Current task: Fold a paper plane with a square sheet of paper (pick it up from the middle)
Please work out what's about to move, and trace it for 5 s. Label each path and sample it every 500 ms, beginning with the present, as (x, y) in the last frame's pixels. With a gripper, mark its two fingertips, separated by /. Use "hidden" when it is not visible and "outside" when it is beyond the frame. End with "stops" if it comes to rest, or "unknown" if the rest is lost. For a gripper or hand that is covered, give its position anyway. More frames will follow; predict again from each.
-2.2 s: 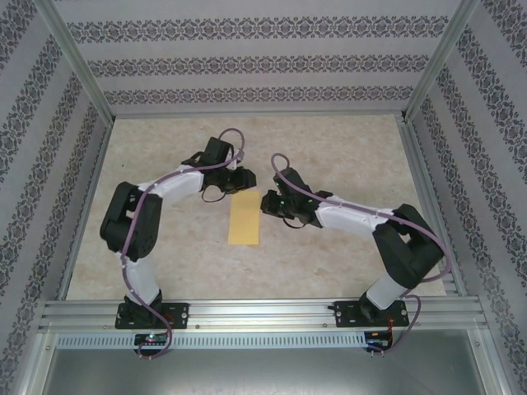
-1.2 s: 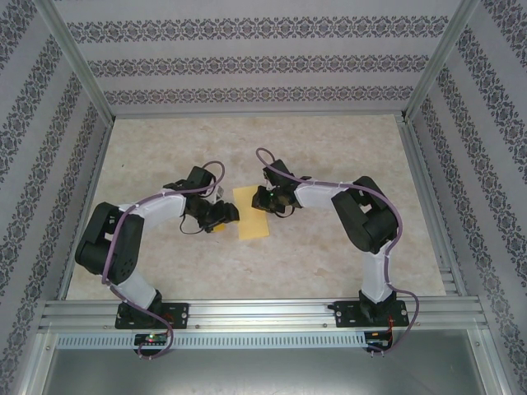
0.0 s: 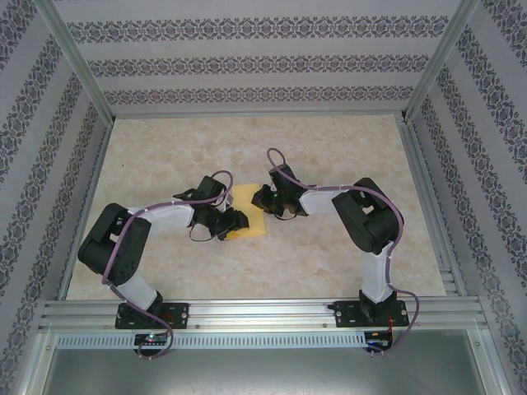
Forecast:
robot's left gripper: (238, 235)/(248, 229) (241, 231)/(245, 229) (237, 235)/(239, 234) (242, 229)/(246, 227) (248, 220)/(254, 216) (249, 219)/(257, 214) (250, 219)/(254, 216) (250, 219)/(253, 217) (252, 219)/(255, 217) (254, 219)/(257, 217) (255, 217)/(259, 215)
robot's right gripper: (253, 204)/(255, 206) (252, 207)/(255, 209) (257, 218)/(258, 218) (258, 228)/(259, 228) (258, 227)/(259, 228) (259, 223)/(261, 224) (264, 212)/(269, 215) (258, 213)/(260, 214) stops

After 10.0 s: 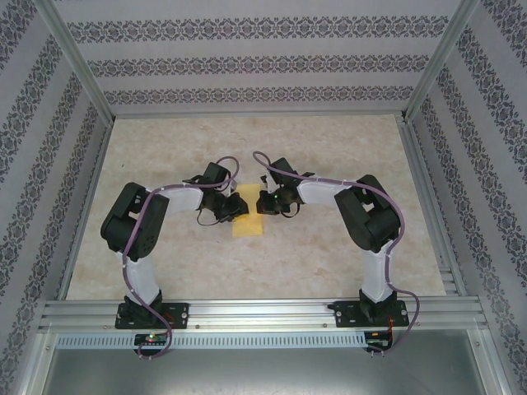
robot's left gripper: (244, 216)/(247, 214) (231, 210)/(235, 208) (242, 212)/(244, 211) (241, 215)/(243, 214) stops
robot's right gripper: (260, 213)/(260, 213) (260, 213)/(260, 213) (259, 213)/(259, 213) (256, 210)/(258, 210) (248, 225)/(249, 225) (246, 223)/(247, 223) (252, 226)/(253, 226) (259, 230)/(260, 230) (257, 223)/(258, 222) (248, 224)/(248, 224) (255, 229)/(255, 229)

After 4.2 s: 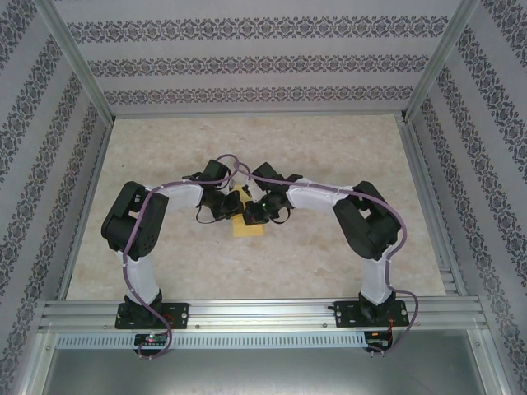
robot's right gripper: (246, 223)/(247, 223) (250, 225)/(250, 225) (262, 234)/(262, 234) (247, 217)/(247, 217) (248, 223)/(248, 223) (263, 225)/(265, 226) (252, 203)/(260, 204) (253, 206)/(259, 207) (259, 209)/(259, 209) (258, 208)/(260, 209) (261, 195)/(273, 200)

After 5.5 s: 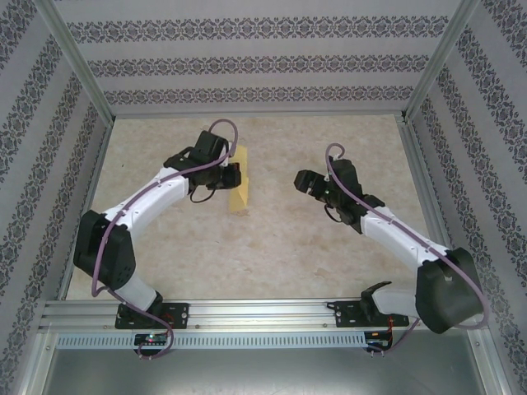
yellow sheet of paper: (239, 180) (236, 178) (235, 185) (236, 187) (243, 191) (246, 195) (249, 198) (250, 200) (254, 203) (260, 210) (261, 207)
robot's left gripper: (238, 181)/(238, 181) (228, 178)/(229, 178) (242, 196)/(243, 197) (246, 204)/(252, 208) (247, 205)/(256, 208) (271, 187)/(290, 192) (197, 190)/(223, 183) (182, 199)/(208, 189) (190, 196)/(214, 186) (196, 198)/(218, 187) (231, 201)/(242, 196)
robot's right gripper: (298, 178)/(318, 186) (317, 186)/(341, 197) (340, 193)/(363, 208) (335, 193)/(359, 208) (332, 193)/(356, 208) (325, 184)/(346, 196) (259, 184)/(269, 186) (235, 200)/(244, 201) (237, 219)/(246, 216) (256, 234)/(264, 229) (256, 220)/(269, 218)

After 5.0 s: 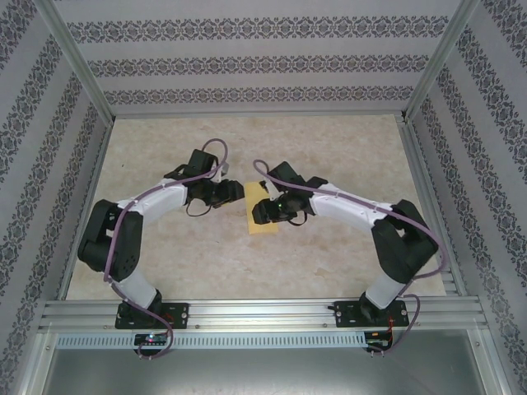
robot's left gripper: (232, 201)/(243, 196) (252, 209)/(255, 208) (250, 214)/(252, 213) (250, 214)/(252, 213) (250, 214)/(252, 213) (250, 214)/(252, 213) (250, 213)/(254, 212) (248, 200)/(253, 199) stops
robot's right gripper: (256, 220)/(269, 218) (274, 208)/(287, 214) (270, 216)/(281, 221) (267, 223)/(278, 228) (262, 225)/(273, 229) (261, 219)/(269, 224) (270, 224)/(270, 224) (271, 224)/(271, 224) (268, 219)/(268, 219) (257, 210)/(258, 210) (255, 213)/(256, 213)

